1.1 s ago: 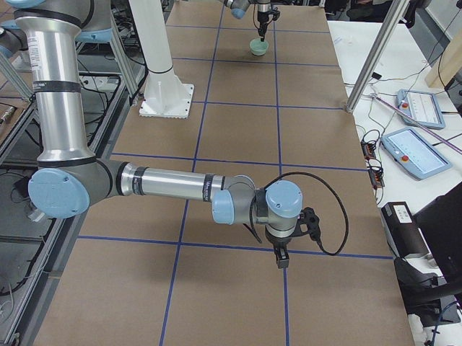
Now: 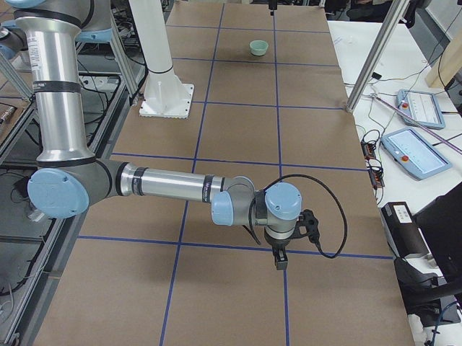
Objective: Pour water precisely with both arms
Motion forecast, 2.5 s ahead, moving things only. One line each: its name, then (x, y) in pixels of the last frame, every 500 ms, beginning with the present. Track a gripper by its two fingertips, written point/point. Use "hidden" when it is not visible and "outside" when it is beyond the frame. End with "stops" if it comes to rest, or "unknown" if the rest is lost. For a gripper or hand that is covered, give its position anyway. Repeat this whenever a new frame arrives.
robot's left gripper: (274, 12)/(271, 17) outside outside outside outside outside

